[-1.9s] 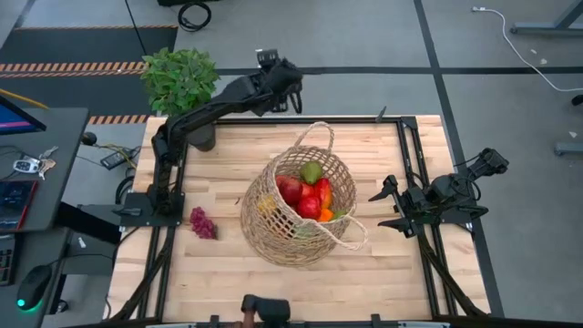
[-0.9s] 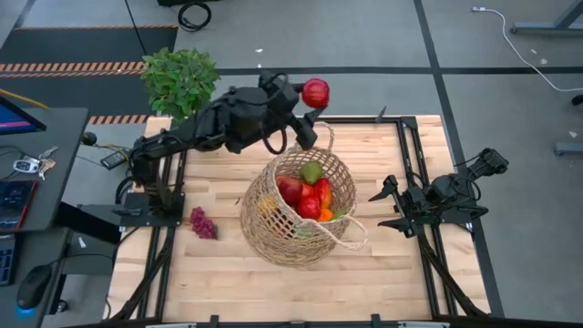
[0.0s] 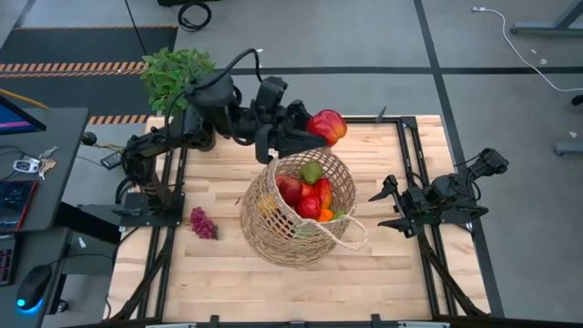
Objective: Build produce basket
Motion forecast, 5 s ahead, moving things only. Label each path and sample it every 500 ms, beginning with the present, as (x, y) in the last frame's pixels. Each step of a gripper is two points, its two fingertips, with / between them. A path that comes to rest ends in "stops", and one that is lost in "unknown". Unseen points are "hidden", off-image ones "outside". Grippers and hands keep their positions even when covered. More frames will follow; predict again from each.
red-yellow apple: (327, 128) (325, 134) (315, 158) (328, 177) (324, 181) (325, 181) (331, 193) (335, 203) stops
robot's left gripper: (334, 127)/(328, 138) (332, 133)/(327, 151) (319, 145)/(312, 170) (333, 168)/(320, 184) (325, 162)/(314, 176) (317, 160)/(313, 178) (315, 156)/(316, 181) (289, 145)/(295, 173) (228, 172)/(235, 197) (197, 206)/(192, 231) (199, 210)/(188, 231)

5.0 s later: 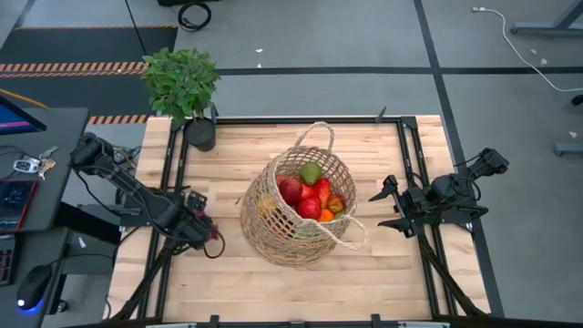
purple grape bunch: (203, 224) hidden (203, 224) (203, 221) hidden hidden (251, 186) (259, 156) (267, 126) (306, 146) (338, 167)
robot's left gripper: (199, 210)/(188, 231) (202, 212)/(190, 232) (206, 215)/(193, 233) (208, 219)/(198, 231) (213, 224)/(210, 231) (230, 218)/(230, 226) (257, 179)/(260, 188) (283, 130)/(285, 139) (279, 117)/(278, 124) (312, 134)/(313, 142) (355, 159)/(355, 169)

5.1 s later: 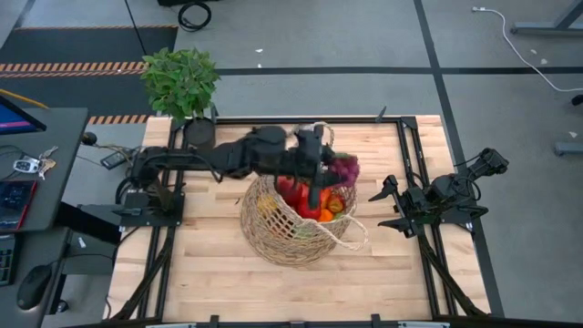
purple grape bunch: (342, 170) (337, 170) (339, 168) (323, 179) (315, 185) stops
robot's left gripper: (354, 162)/(355, 172) (345, 171)/(340, 178) (345, 173)/(340, 177) (330, 173)/(330, 182) (309, 183)/(310, 194) (317, 154)/(323, 176) (300, 154)/(304, 170) (269, 165)/(272, 174) (244, 169)/(243, 174) (227, 170)/(225, 173) (228, 186)/(228, 189)
robot's right gripper: (378, 224)/(368, 201) (378, 223)/(368, 201) (378, 223)/(368, 201) (378, 224)/(368, 201) (378, 223)/(369, 201) (378, 223)/(369, 201) (378, 223)/(369, 200) (372, 219)/(365, 197) (365, 205)/(362, 184) stops

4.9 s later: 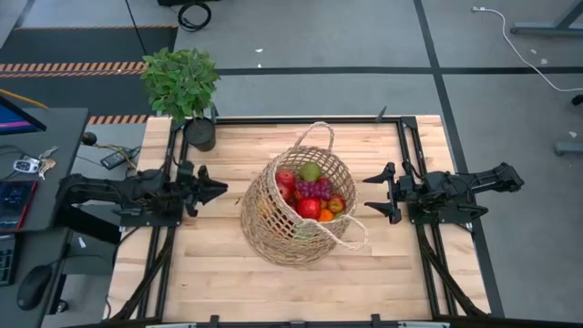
robot's left gripper: (228, 185)/(228, 189) (230, 191)/(230, 196) (225, 194)/(225, 200) stops

